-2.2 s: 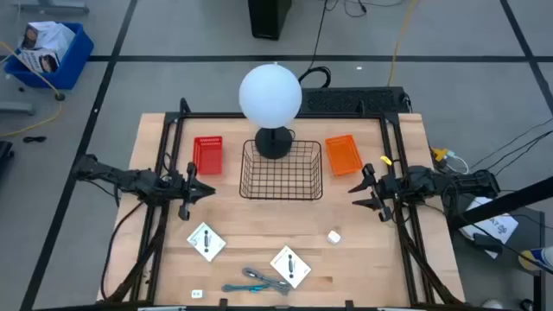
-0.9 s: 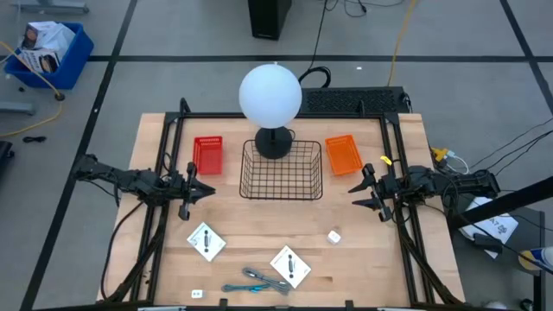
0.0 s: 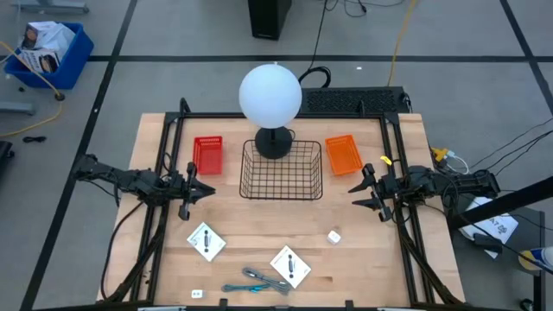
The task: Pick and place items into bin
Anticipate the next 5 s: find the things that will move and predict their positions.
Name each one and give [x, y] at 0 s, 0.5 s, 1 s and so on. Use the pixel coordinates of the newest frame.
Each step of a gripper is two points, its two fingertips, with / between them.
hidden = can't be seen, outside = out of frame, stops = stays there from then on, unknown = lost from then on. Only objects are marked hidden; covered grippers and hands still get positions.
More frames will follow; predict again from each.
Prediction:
robot's right gripper: [351, 203]/[347, 193] [351, 202]/[348, 192] [358, 190]/[354, 182] [342, 192]/[339, 184] [291, 222]/[291, 211] [266, 253]/[265, 243] [261, 260]/[259, 249] [264, 276]/[261, 262] [261, 280]/[258, 266] [258, 280]/[256, 267] [259, 276]/[258, 266]

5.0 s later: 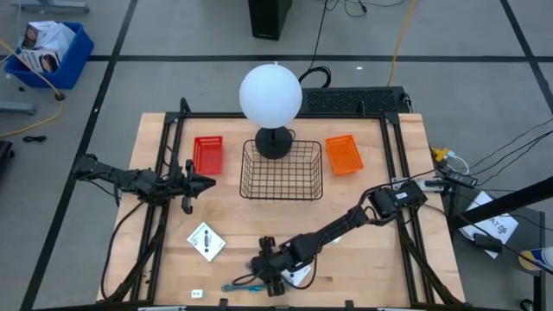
grey utensil: [266, 276] [258, 269] [251, 261] [244, 249] [242, 237] [234, 206] [230, 196] [226, 193] [224, 192] [222, 193] [217, 193]
flat white product box: [291, 265] [293, 257] [296, 249] stops
robot's left gripper: [216, 181]/[216, 183] [216, 181]/[216, 183] [215, 184]/[215, 185] [213, 190]/[211, 195] [208, 190]/[199, 206] [211, 184]/[206, 202] [212, 183]/[208, 200] [212, 181]/[208, 198] [212, 183]/[210, 194] [211, 186]/[211, 188] [210, 176]/[210, 178]
robot's right gripper: [259, 276]/[258, 266] [252, 267]/[252, 266] [240, 256]/[240, 255] [236, 247]/[236, 246] [234, 234]/[234, 233] [228, 203]/[228, 202] [219, 191]/[219, 190] [216, 190]/[216, 189] [215, 191]/[215, 190] [215, 197]/[216, 192] [232, 234]/[231, 222]

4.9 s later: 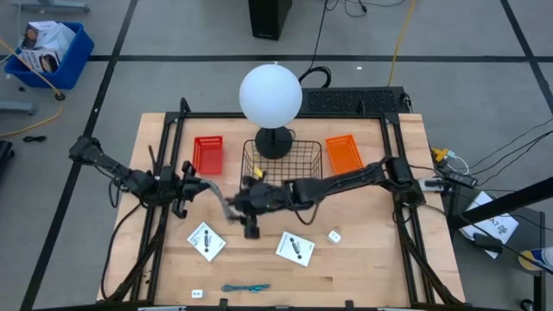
grey utensil: [219, 197] [209, 175] [199, 153] [200, 152] [205, 150] [208, 151] stops
robot's left gripper: [211, 181]/[211, 182] [207, 161]/[207, 162] [187, 140]/[188, 141] [191, 138]/[192, 138] [200, 133]/[201, 133] [203, 136]/[205, 137] [204, 138]/[209, 139] [207, 141]/[217, 146] [216, 152]/[223, 158] [224, 152]/[230, 159] [223, 152]/[229, 159]
robot's right gripper: [229, 224]/[228, 212] [249, 263]/[246, 251] [258, 267]/[255, 256] [261, 264]/[259, 253] [261, 264]/[259, 253] [261, 264]/[259, 253] [261, 264]/[259, 253] [261, 265]/[259, 254] [263, 272]/[260, 261] [263, 280]/[261, 269] [266, 295]/[263, 284]

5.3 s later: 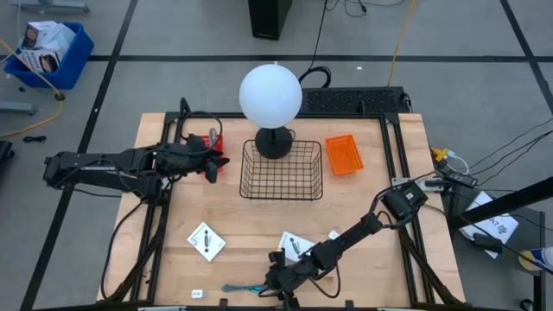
teal utensil: [245, 288] [244, 286] [242, 273] [240, 251] [253, 225] [253, 218] [251, 216] [250, 215] [241, 201] [226, 178] [206, 150]
robot's left gripper: [223, 152]/[229, 158] [223, 154]/[230, 159] [229, 166]/[234, 173] [236, 190]/[235, 202] [233, 199]/[232, 211] [240, 207]/[238, 219] [240, 208]/[239, 217] [240, 210]/[240, 211] [233, 200]/[233, 202] [213, 174]/[213, 175] [190, 145]/[190, 145]
robot's right gripper: [267, 296]/[264, 285] [263, 288]/[262, 283] [255, 273]/[255, 272] [260, 251]/[261, 251] [272, 232]/[272, 232] [272, 225]/[272, 225] [270, 220]/[270, 219] [269, 223]/[270, 220] [277, 241]/[277, 231] [285, 258]/[284, 248] [285, 258]/[284, 248]

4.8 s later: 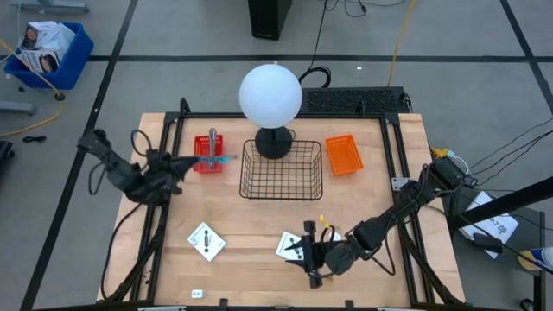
teal utensil: [213, 159] [195, 136] [213, 153] [220, 157] [210, 153] [204, 149] [208, 151] stops
robot's left gripper: [198, 156]/[199, 157] [181, 135]/[182, 135] [202, 153]/[203, 153] [217, 155]/[217, 155] [202, 147]/[202, 147] [197, 139]/[197, 139] [202, 146]/[203, 146] [204, 144]/[206, 145] [198, 139]/[208, 141] [205, 144]/[216, 150] [216, 161]/[226, 170]

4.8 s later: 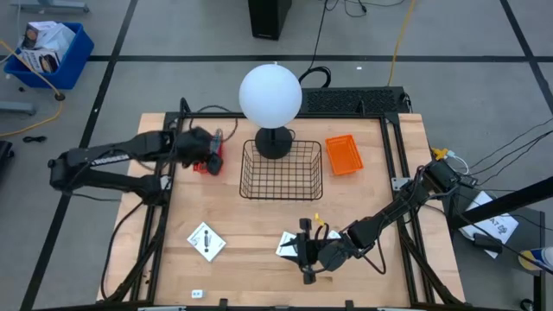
white charger cube: [334, 237] hidden hidden [334, 237] [334, 237] [327, 235] [316, 231] [306, 228] [297, 210] [288, 183] [282, 161]
robot's left gripper: [210, 151]/[221, 159] [234, 174]/[240, 186] [253, 195]/[256, 211] [257, 200]/[260, 216] [257, 200]/[260, 216] [257, 200]/[260, 216] [257, 200]/[260, 216] [257, 200]/[260, 216] [257, 203]/[259, 220] stops
robot's right gripper: [281, 256]/[281, 247] [297, 249]/[298, 235] [321, 236]/[326, 220] [331, 238]/[337, 224] [329, 241]/[335, 228] [330, 239]/[332, 232] [320, 244]/[322, 237] [302, 242]/[303, 234] [295, 200]/[296, 192] [285, 171]/[287, 164] [276, 166]/[278, 160]

